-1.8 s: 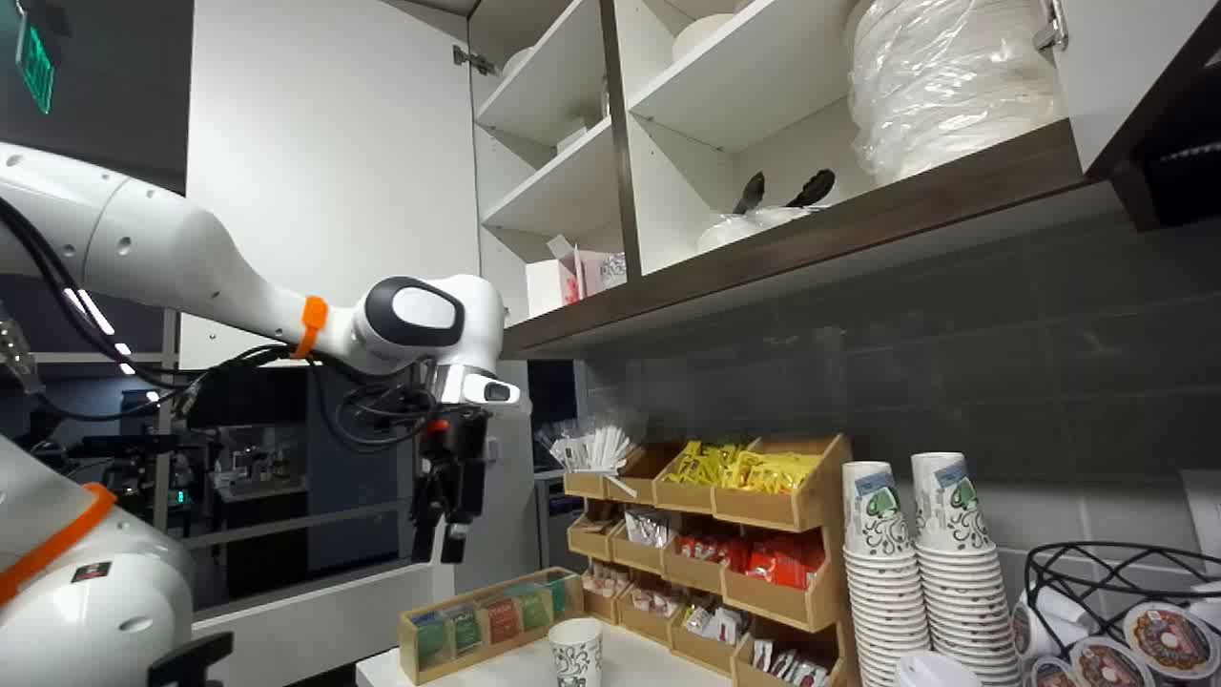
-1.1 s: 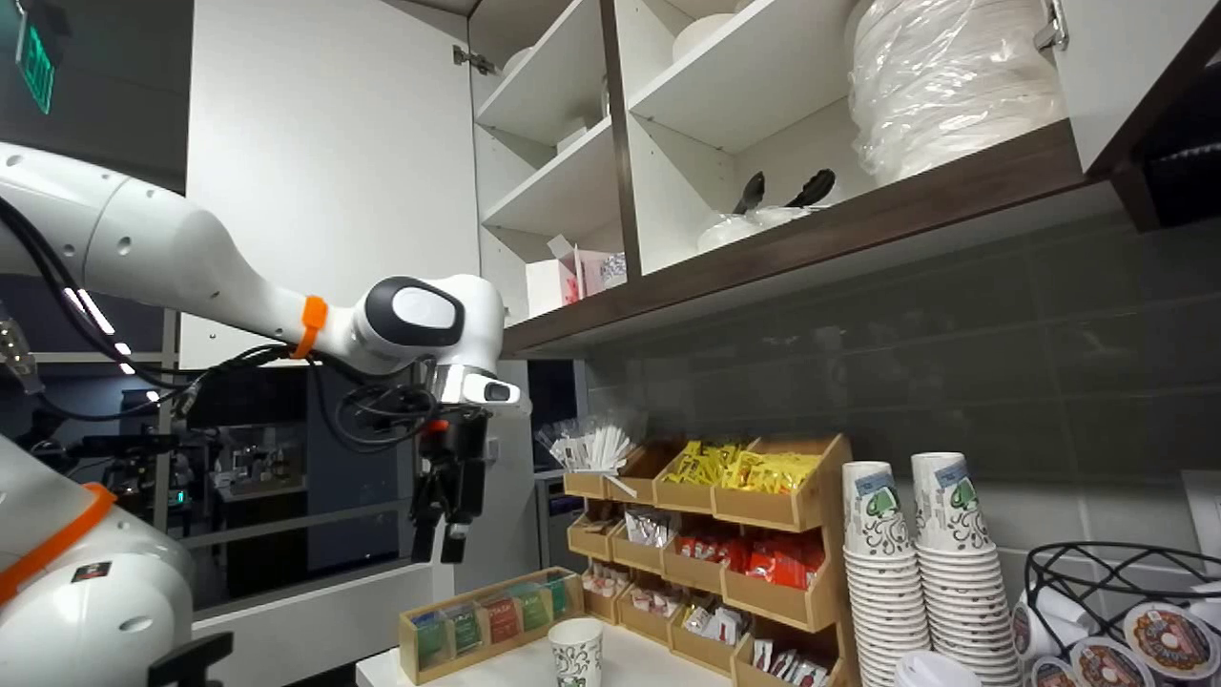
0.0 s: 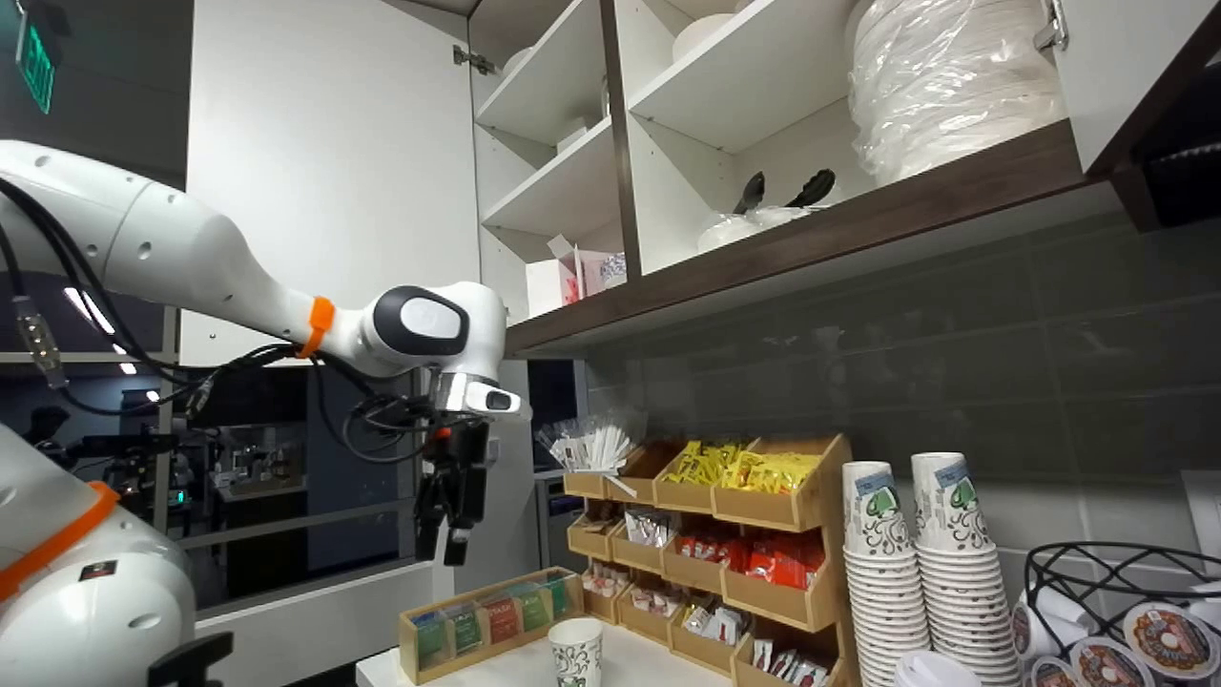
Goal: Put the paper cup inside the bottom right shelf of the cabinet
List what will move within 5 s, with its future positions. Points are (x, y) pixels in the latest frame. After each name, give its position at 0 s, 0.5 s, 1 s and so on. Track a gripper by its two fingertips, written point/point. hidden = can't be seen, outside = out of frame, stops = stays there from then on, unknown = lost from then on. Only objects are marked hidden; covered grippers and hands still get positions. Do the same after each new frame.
patterned white paper cup: (576, 662) (576, 662) (576, 662) (576, 662) (576, 662) (576, 662) (586, 660) (577, 642) (552, 598) (530, 512) (551, 460)
gripper: (456, 565)/(427, 561) (493, 567)/(475, 556) (540, 603)/(524, 587) (549, 616)/(536, 602) (584, 640)/(574, 619) (594, 655)/(583, 634) (598, 659)/(594, 650) (599, 629)/(598, 628) (557, 586)/(556, 585) (534, 484)/(534, 483) (551, 441)/(551, 441)

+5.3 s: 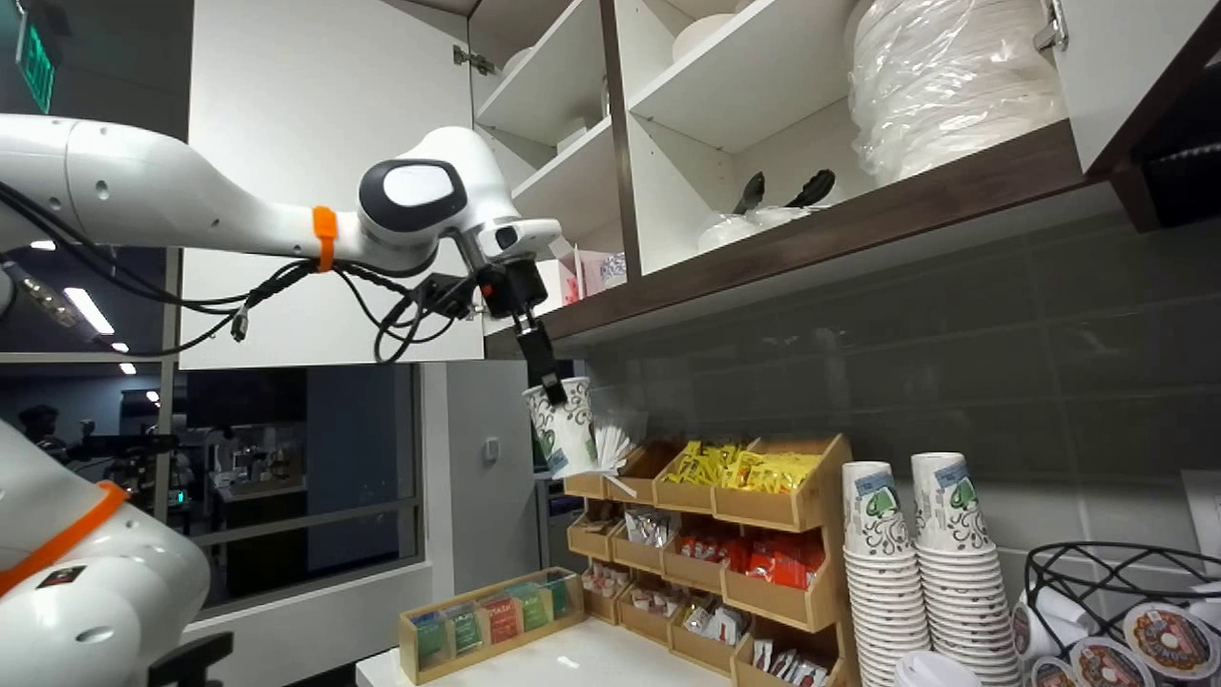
patterned white paper cup: (565, 426) (599, 311) (629, 249) (651, 224) (672, 185) (666, 205) (680, 213) (687, 218) (686, 222) stops
gripper: (561, 405)/(561, 404) (593, 280)/(594, 280) (626, 219)/(626, 219) (638, 197)/(638, 197) (664, 169)/(664, 168) (666, 188)/(666, 187) (680, 192)/(680, 192) (696, 196)/(691, 196) (699, 191)/(687, 191) (698, 217)/(692, 215) (688, 215)/(688, 214)

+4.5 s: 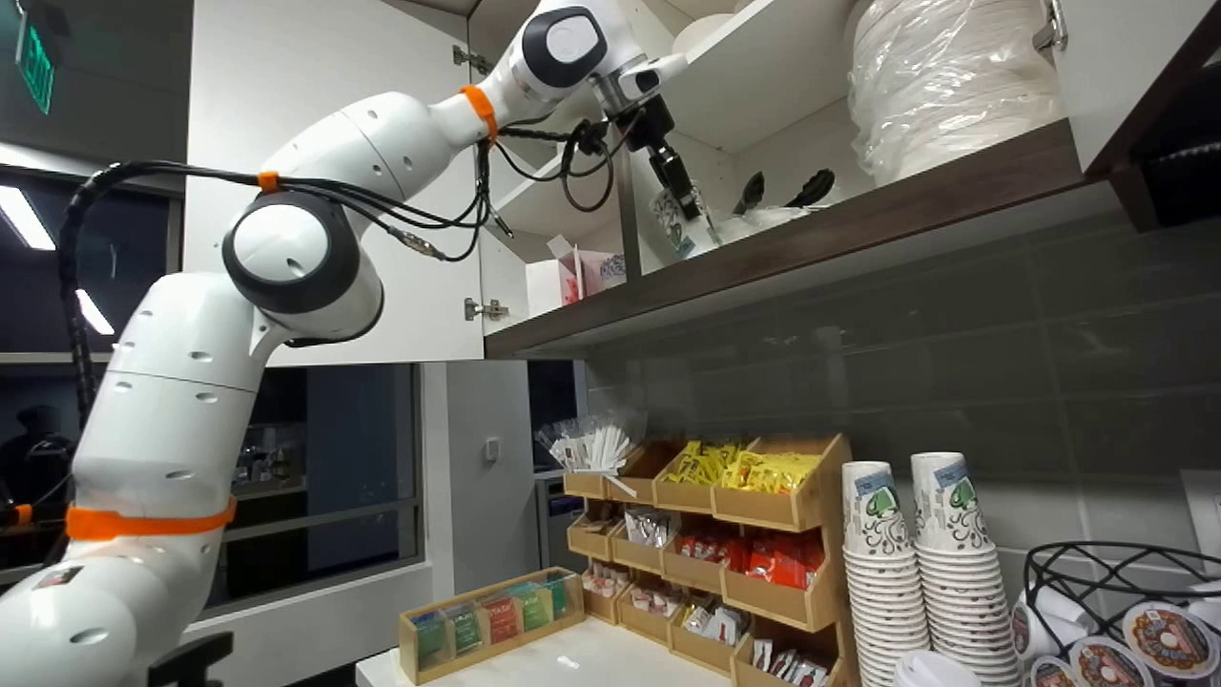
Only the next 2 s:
gripper: (696, 217)/(692, 215) (689, 215)/(688, 214) (695, 215)/(690, 209) (683, 189)/(676, 181) (652, 160)/(647, 161)

